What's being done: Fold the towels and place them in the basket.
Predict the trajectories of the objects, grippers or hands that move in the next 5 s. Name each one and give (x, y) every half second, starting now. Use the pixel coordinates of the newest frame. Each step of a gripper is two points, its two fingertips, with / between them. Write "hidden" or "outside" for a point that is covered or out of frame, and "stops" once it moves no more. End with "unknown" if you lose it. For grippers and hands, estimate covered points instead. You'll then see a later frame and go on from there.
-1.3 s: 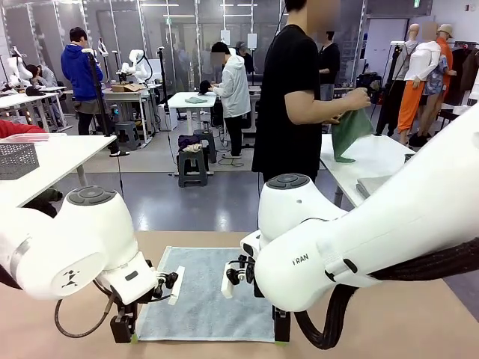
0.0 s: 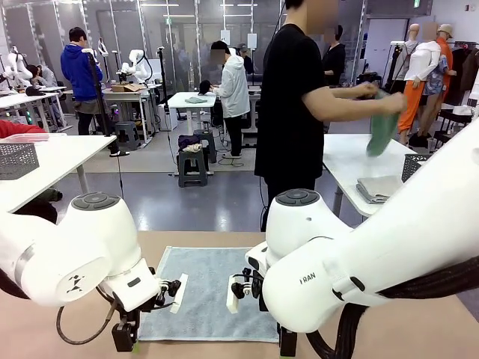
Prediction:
light blue towel: (211, 294) (211, 294) (211, 294) (211, 294) (211, 294) (211, 294) (212, 293) (212, 292) (213, 292) (213, 290) (213, 285)
robot's left gripper: (135, 349)/(148, 313) (133, 353)/(147, 316) (132, 356)/(146, 319) (132, 358)/(146, 322) (133, 357)/(146, 325) (140, 346)/(145, 333) (144, 335)/(144, 333) (143, 331)/(143, 330) (143, 331)/(143, 330) (143, 331)/(143, 331) (143, 310)/(143, 309)
robot's right gripper: (281, 320)/(283, 357) (280, 322)/outside (278, 324)/outside (279, 322)/(281, 358) (278, 324)/(280, 358) (277, 326)/(278, 349) (277, 332)/(278, 335) (279, 330)/(279, 333) (279, 328)/(279, 331) (279, 328)/(279, 330) (278, 304)/(279, 306)

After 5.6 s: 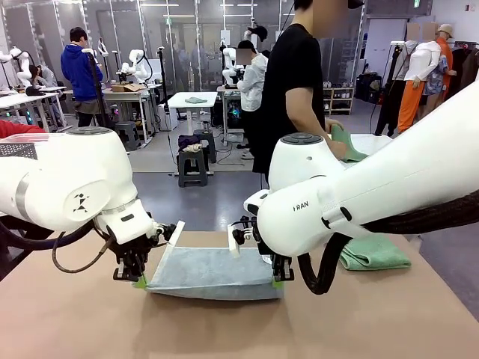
light blue towel: (216, 274) (216, 274) (216, 274) (215, 273) (214, 272) (214, 271) (215, 267) stops
robot's left gripper: (142, 285)/(142, 285) (142, 285)/(142, 284) (142, 285)/(142, 284) (143, 280)/(144, 279) (147, 266)/(147, 266) (151, 252)/(152, 252) (158, 243)/(159, 243) (163, 237)/(163, 237) (165, 238)/(165, 237) (166, 238)/(166, 238) (168, 242)/(168, 242)
robot's right gripper: (276, 283)/(276, 285) (276, 283)/(276, 285) (275, 282)/(276, 285) (273, 277)/(274, 279) (273, 263)/(274, 264) (269, 253)/(269, 254) (270, 246)/(271, 247) (270, 241)/(271, 242) (269, 241)/(269, 242) (268, 247)/(268, 248) (267, 248)/(268, 249)

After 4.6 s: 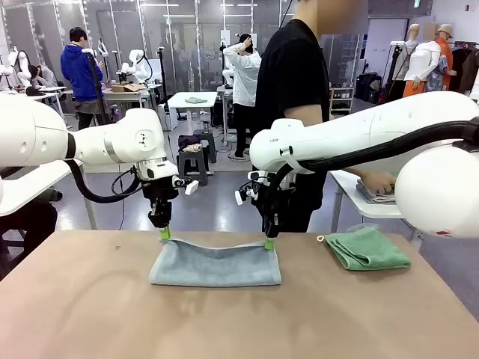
robot's left gripper: (166, 239)/(166, 239) (167, 243)/(169, 241) (166, 237)/(171, 230) (156, 220)/(163, 211) (127, 211)/(137, 197) (103, 213)/(113, 197) (97, 218)/(108, 203) stops
robot's right gripper: (268, 248)/(268, 249) (267, 247)/(268, 250) (266, 236)/(267, 245) (267, 222)/(266, 233) (279, 226)/(262, 235) (283, 234)/(264, 243) (283, 233)/(264, 241) (282, 233)/(263, 241) (287, 238)/(259, 235) (290, 244)/(260, 237) (289, 244)/(260, 237)

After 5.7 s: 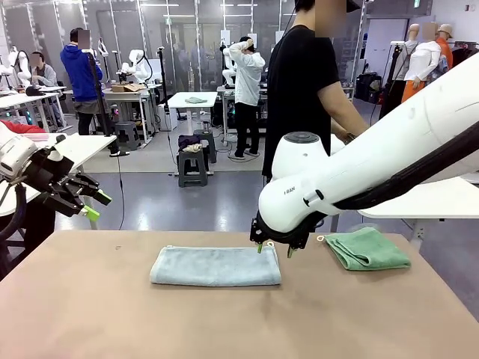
light blue towel: (216, 266) (216, 266) (216, 266) (216, 266) (217, 266) (220, 266) (226, 266) (253, 265) (253, 261) (240, 261) (228, 262)
robot's right gripper: (287, 256)/(260, 251) (284, 257)/(258, 254) (283, 259)/(258, 257) (282, 262)/(257, 259) (273, 262)/(261, 261) (268, 260)/(266, 260) (275, 260)/(273, 260) (300, 257)/(298, 257) (288, 233)/(286, 233) (250, 234)/(248, 234) (228, 237)/(225, 237)

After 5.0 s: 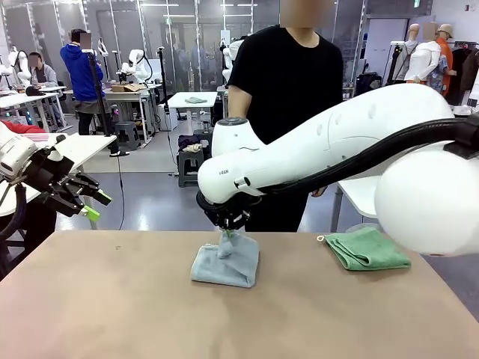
robot's right gripper: (228, 237)/(225, 237) (218, 244)/(214, 243) (222, 245)/(204, 239) (241, 250)/(215, 244) (274, 257)/(246, 253) (273, 260)/(245, 253) (273, 260)/(245, 254) (273, 260)/(245, 254) (271, 259)/(243, 252) (265, 264)/(238, 256) (261, 267)/(236, 260)

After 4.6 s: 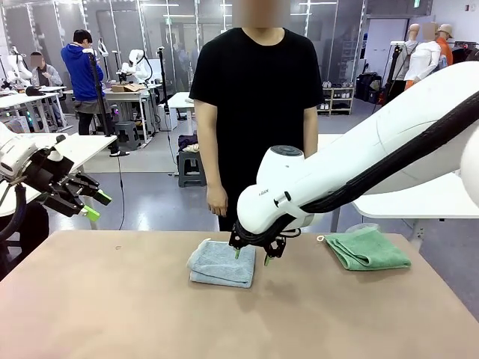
light blue towel: (222, 264) (222, 264) (222, 264) (222, 264) (224, 263) (240, 259) (261, 254) (285, 248) (326, 236) (344, 227) (350, 226)
robot's right gripper: (263, 264)/(237, 257) (261, 267)/(236, 260) (256, 269)/(239, 264) (247, 266)/(244, 265) (247, 265)/(245, 265) (247, 265)/(246, 264) (259, 258)/(257, 258) (302, 228)/(301, 228) (334, 215)/(332, 215) (350, 205)/(349, 206) (356, 206)/(354, 206)

